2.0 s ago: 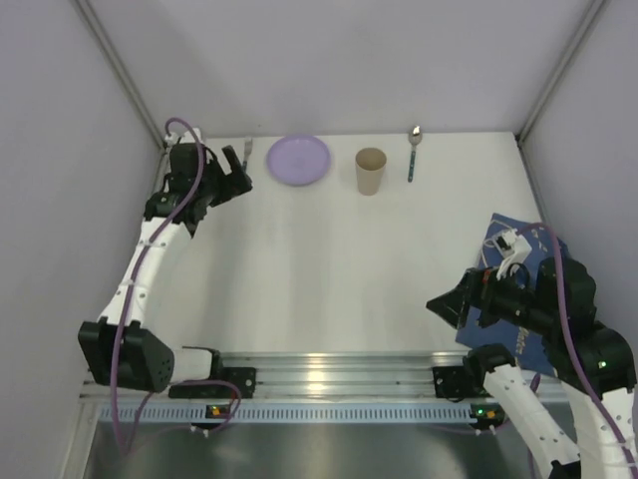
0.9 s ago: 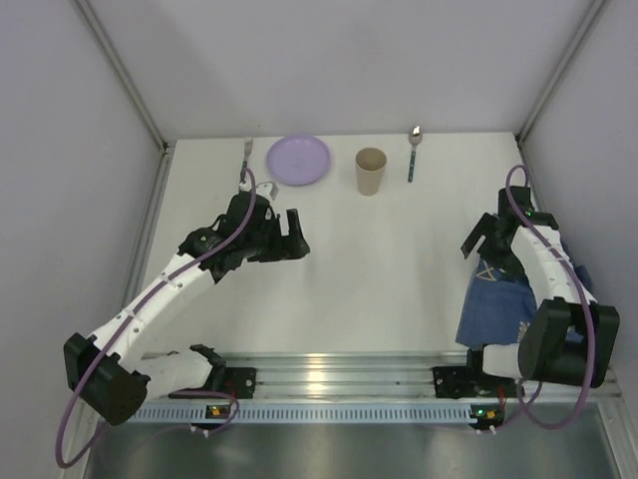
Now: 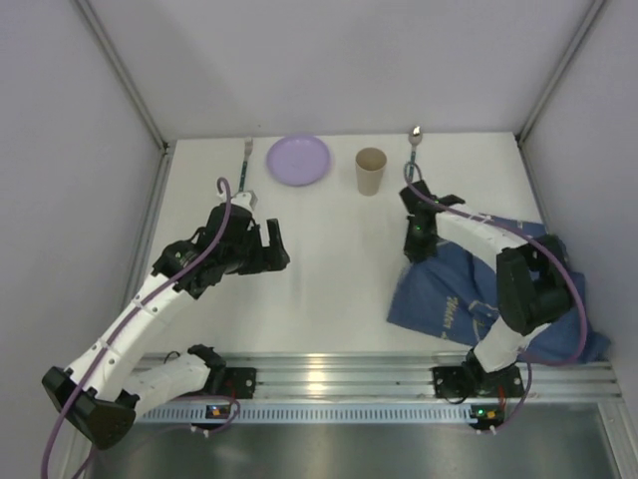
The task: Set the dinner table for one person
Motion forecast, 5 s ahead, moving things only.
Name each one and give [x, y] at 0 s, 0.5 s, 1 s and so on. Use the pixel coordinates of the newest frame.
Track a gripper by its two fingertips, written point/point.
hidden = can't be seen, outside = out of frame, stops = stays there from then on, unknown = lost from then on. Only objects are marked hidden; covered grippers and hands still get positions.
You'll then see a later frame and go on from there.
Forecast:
blue placemat: [489, 288] [314, 280] [298, 279] [313, 283] [339, 287] [343, 276] [348, 268] stops
beige cup: [370, 171] [370, 171] [368, 169] [368, 169] [368, 169] [368, 169] [368, 169] [368, 169] [371, 167] [383, 166] [416, 200]
robot's left gripper: [254, 262]/[287, 259] [245, 261]/[280, 257] [252, 264]/[286, 260] [256, 254]/[291, 251] [248, 292]/[282, 290] [264, 281]/[296, 281] [265, 271]/[297, 266] [255, 272]/[289, 260] [262, 240]/[296, 237] [264, 235]/[296, 232] [268, 251]/[297, 246]
robot's right gripper: [413, 260]/[413, 260] [281, 266]/[315, 265] [347, 285]/[379, 288] [371, 285]/[401, 293] [399, 307]/[432, 318] [401, 285]/[434, 294] [398, 263]/[431, 270] [372, 158]/[405, 166] [375, 173]/[398, 180] [405, 161]/[406, 161] [435, 207]/[436, 207]

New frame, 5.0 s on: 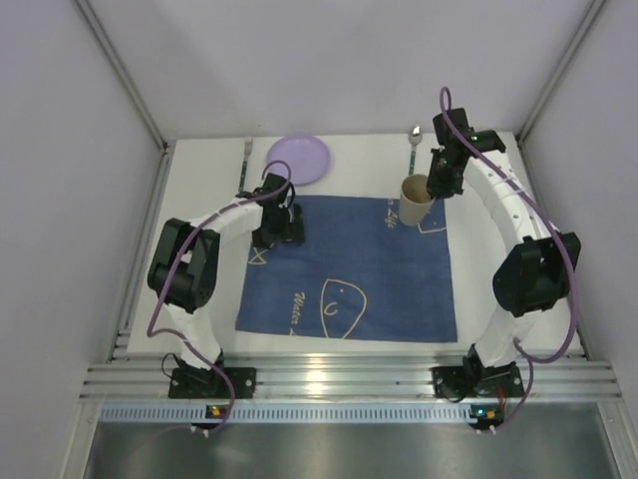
purple plate: [298, 160] [298, 160] [298, 160] [298, 160] [298, 160] [316, 159] [329, 178] [329, 208] [318, 239] [320, 256] [328, 248]
green-handled spoon: [413, 154] [413, 154] [413, 154] [413, 154] [413, 154] [413, 154] [413, 154] [413, 154] [418, 155] [423, 154] [429, 151]
robot's left gripper: [270, 247]/[299, 243] [260, 267]/[291, 262] [265, 254]/[295, 249] [263, 222]/[293, 215] [267, 190]/[292, 177] [289, 173]/[290, 172] [295, 192]/[296, 192] [293, 211]/[293, 211] [280, 246]/[280, 246] [284, 261]/[284, 261] [292, 251]/[292, 251]
robot's right gripper: [435, 197]/[436, 197] [433, 213]/[434, 213] [430, 208]/[430, 208] [414, 202]/[442, 209] [427, 189]/[461, 198] [448, 199]/[480, 210] [424, 147]/[449, 158] [394, 162]/[415, 168] [411, 170]/[412, 170] [430, 176]/[430, 176] [418, 152]/[443, 163]

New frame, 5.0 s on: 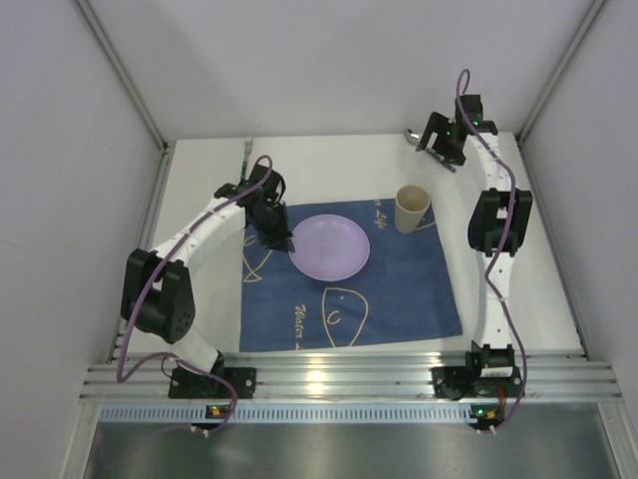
purple plate: [329, 247] [332, 243] [334, 240] [332, 248] [329, 253] [324, 266] [327, 270] stops
green-handled spoon: [430, 151] [430, 151] [428, 151] [424, 154] [422, 156] [434, 156] [464, 127] [462, 191] [473, 242] stops
robot's left gripper: [293, 250]/[293, 250] [296, 247]/[296, 247] [300, 242]/[300, 242] [296, 249]/[296, 249] [293, 256]/[294, 256] [289, 265]/[289, 265] [281, 276]/[303, 271] [267, 231]/[295, 223] [255, 200]/[281, 189] [252, 230]/[278, 220] [243, 234]/[270, 224]
robot's right gripper: [418, 150]/[443, 161] [428, 145]/[451, 159] [417, 144]/[435, 158] [413, 157]/[433, 168] [422, 174]/[430, 176] [429, 176]/[430, 176] [460, 150]/[461, 150] [460, 167]/[460, 167] [449, 218]/[481, 227] [467, 242]/[483, 248] [477, 240]/[478, 240]

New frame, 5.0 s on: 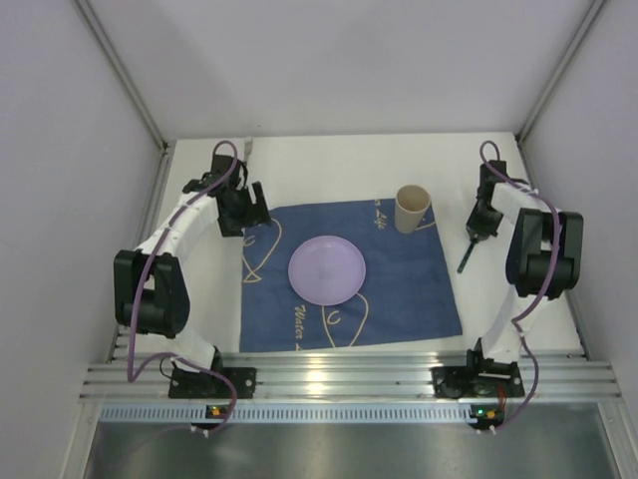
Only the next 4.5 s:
green-handled spoon: [474, 242] [442, 188] [397, 281] [389, 284] stops
green-handled fork: [245, 165] [245, 165] [245, 165] [245, 165] [245, 165] [245, 169] [253, 192] [268, 267] [272, 292] [272, 295]
robot's left gripper: [243, 234]/[270, 224] [235, 207]/[262, 196] [225, 190]/[250, 179] [228, 172]/[251, 163] [240, 168]/[251, 163] [243, 166]/[246, 165] [252, 192]/[256, 191] [274, 284]/[277, 283] [258, 294]/[282, 289] [235, 224]/[269, 219]
robot's right gripper: [477, 240]/[478, 240] [445, 184]/[446, 184] [398, 277]/[399, 277] [376, 277]/[393, 276] [381, 274]/[399, 271] [373, 260]/[389, 257] [353, 216]/[378, 210] [359, 209]/[394, 203] [371, 216]/[407, 211] [396, 229]/[430, 228]

